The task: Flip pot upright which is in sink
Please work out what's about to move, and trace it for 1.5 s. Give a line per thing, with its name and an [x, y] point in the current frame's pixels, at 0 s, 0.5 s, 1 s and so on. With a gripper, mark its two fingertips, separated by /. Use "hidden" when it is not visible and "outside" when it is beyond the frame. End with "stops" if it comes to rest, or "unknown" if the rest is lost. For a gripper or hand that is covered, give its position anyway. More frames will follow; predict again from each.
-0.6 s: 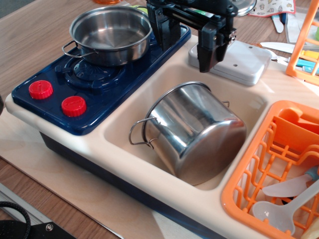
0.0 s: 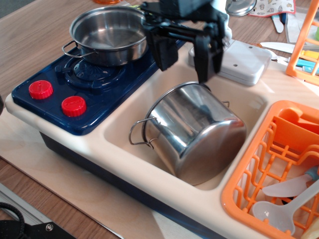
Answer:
tall steel pot: [193, 133] [193, 136] [190, 139] [188, 140]
black robot gripper: [165, 70]/[204, 83] [187, 101]/[225, 112] [211, 119]/[234, 126] [231, 133]/[242, 138]

